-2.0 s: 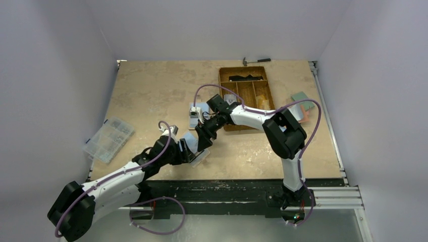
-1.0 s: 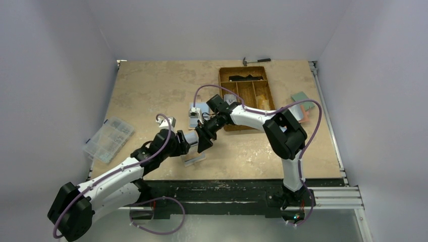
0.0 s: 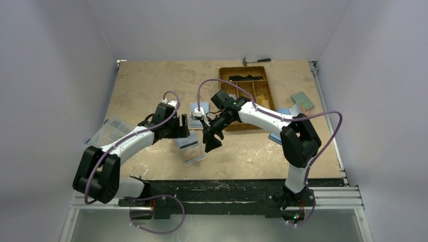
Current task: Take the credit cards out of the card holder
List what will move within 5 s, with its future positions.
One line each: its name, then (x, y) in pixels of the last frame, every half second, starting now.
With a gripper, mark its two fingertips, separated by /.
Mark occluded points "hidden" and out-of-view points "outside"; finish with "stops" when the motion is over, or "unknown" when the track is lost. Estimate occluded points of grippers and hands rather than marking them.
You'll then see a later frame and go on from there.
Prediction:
robot's left gripper: (177, 135)/(189, 134) (179, 137)/(189, 137) (177, 146)/(183, 144) (176, 148)/(181, 145) (174, 145)/(183, 142) (167, 141)/(176, 137) (162, 144)/(170, 138) (170, 138)/(180, 133) (178, 142)/(187, 138) (179, 145)/(187, 141) (179, 146)/(187, 142)
robot's right gripper: (205, 152)/(203, 144) (207, 152)/(204, 144) (205, 153)/(204, 149) (198, 165)/(197, 163) (195, 166)/(195, 163) (191, 182)/(190, 181) (189, 169)/(189, 169) (207, 151)/(207, 150) (206, 156)/(206, 155) (197, 148)/(198, 148) (198, 151)/(198, 150)

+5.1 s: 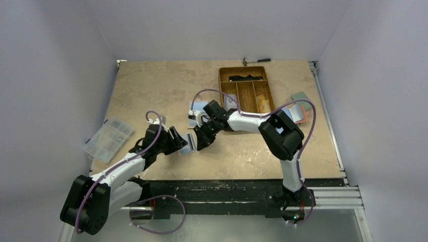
robot's right gripper: (198, 150)/(198, 149) (198, 148)/(198, 147) (192, 144)/(193, 143) (194, 143)/(197, 141) (194, 142)/(199, 139) (196, 138)/(202, 135) (195, 140)/(199, 137) (195, 140)/(199, 138) (194, 140)/(199, 138) (192, 139)/(199, 137) (188, 141)/(199, 137)

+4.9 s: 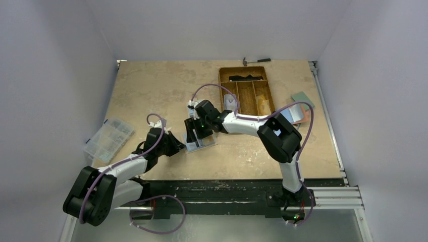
robot's right gripper: (188, 141)/(199, 137) (188, 141)/(199, 137) (193, 138)/(200, 136) (194, 137)/(202, 135) (193, 139)/(200, 138) (191, 140)/(200, 138) (191, 141)/(199, 139) (194, 142)/(199, 141) (195, 143)/(199, 141) (197, 141)/(200, 140) (198, 140)/(201, 139)

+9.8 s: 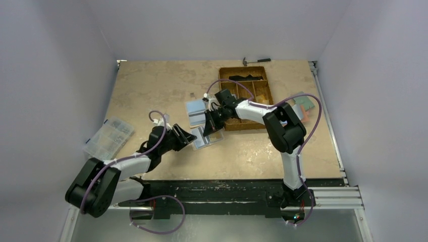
beige card holder with clear sleeves: (206, 137) (202, 140) (200, 142) (200, 143) (199, 144) stops
silver credit card with black stripe: (201, 136) (199, 139) (198, 140) (198, 140) (198, 140) (199, 140) (199, 139) (199, 135) (198, 133) (197, 133) (197, 126)
robot's left gripper: (192, 141)/(196, 137) (188, 141)/(193, 137) (188, 142)/(193, 137) (189, 143)/(193, 139) (190, 143)/(190, 143) (189, 145)/(189, 145) (186, 149)/(186, 149) (185, 145)/(190, 140) (192, 140)/(196, 137) (196, 134)/(196, 133) (196, 130)/(196, 130)
robot's right gripper: (204, 136)/(204, 136) (201, 139)/(201, 139) (200, 138)/(200, 138) (199, 138)/(199, 138) (200, 139)/(200, 139) (202, 139)/(202, 139) (204, 136)/(204, 136) (203, 131)/(203, 131) (201, 130)/(201, 130) (201, 130)/(201, 130) (207, 128)/(208, 124)

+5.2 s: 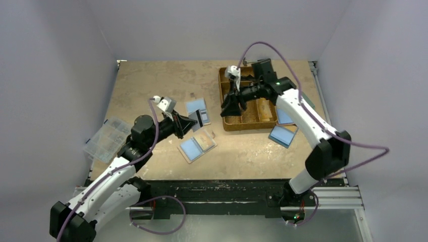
silver credit card with black stripe: (196, 120) (195, 115) (205, 117) (215, 119) (224, 119) (227, 115) (231, 111) (233, 104) stops
robot's left gripper: (197, 121)/(197, 121) (196, 111)/(196, 111) (215, 117)/(215, 117) (223, 122)/(223, 122) (223, 122)/(223, 122) (220, 122)/(223, 136) (197, 114)/(209, 131) (187, 111)/(201, 126) stops
robot's right gripper: (220, 115)/(221, 107) (222, 108)/(222, 94) (224, 108)/(225, 109) (222, 111)/(222, 112) (221, 112)/(221, 112) (223, 112)/(223, 112) (229, 102)/(229, 102) (235, 93)/(235, 93) (232, 91)/(232, 91) (233, 91)/(236, 91) (232, 94)/(237, 88)

